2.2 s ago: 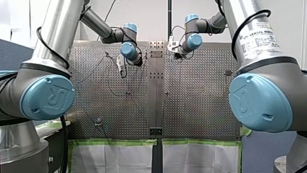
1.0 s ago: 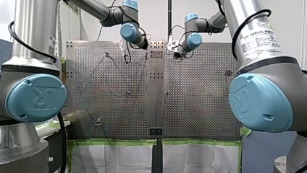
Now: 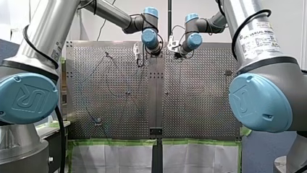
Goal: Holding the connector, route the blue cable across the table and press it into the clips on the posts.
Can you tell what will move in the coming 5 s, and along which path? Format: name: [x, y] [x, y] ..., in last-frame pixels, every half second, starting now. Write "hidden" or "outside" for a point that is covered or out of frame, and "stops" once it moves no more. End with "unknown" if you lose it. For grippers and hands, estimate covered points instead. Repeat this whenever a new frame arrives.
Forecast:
blue cable with connector: [118, 79] [118, 79] [118, 79] [118, 79] [118, 79] [118, 79] [118, 79] [118, 79] [120, 79] [124, 78] [128, 79]
robot's left gripper: [157, 50] [158, 53] [155, 50] [155, 58] [155, 58] [154, 59] [152, 53] [155, 59] [157, 69] [157, 89] [158, 99]
robot's right gripper: [176, 55] [176, 55] [176, 55] [176, 55] [176, 55] [175, 57] [176, 59] [176, 64] [179, 72] [178, 81] [180, 89]

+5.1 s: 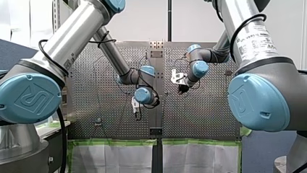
blue cable with connector: [129, 79] [130, 79] [132, 80] [133, 80] [134, 81] [136, 81] stops
robot's left gripper: [157, 100] [160, 101] [161, 97] [159, 94] [161, 93] [160, 93] [160, 94] [160, 93] [164, 91] [173, 88] [179, 90]
robot's right gripper: [180, 90] [184, 93] [184, 91] [188, 91] [191, 92] [196, 90] stops

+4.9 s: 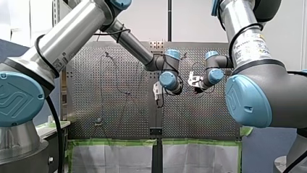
robot's left gripper: [179, 89] [179, 94] [179, 96] [181, 90] [179, 92] [181, 94] [182, 93] [181, 90] [181, 77] [181, 68] [179, 63]
robot's right gripper: [196, 90] [196, 90] [196, 90] [195, 90] [194, 90] [194, 90] [194, 90] [195, 86] [195, 74] [195, 64] [196, 57]

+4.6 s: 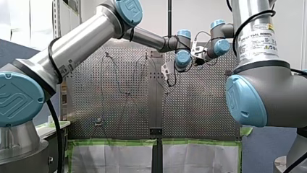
robot's left gripper: [181, 67] [179, 63] [178, 59] [178, 58] [177, 62] [177, 63] [178, 64] [179, 60] [178, 53] [170, 47] [167, 38]
robot's right gripper: [196, 62] [196, 56] [195, 51] [195, 52] [197, 52] [197, 54] stops

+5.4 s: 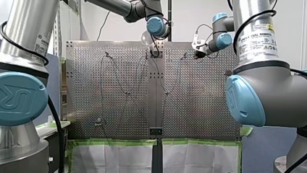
robot's left gripper: [164, 31] [167, 44] [168, 66] [166, 75] [159, 81] [148, 87] [141, 92] [133, 98] [128, 108] [125, 110] [125, 110]

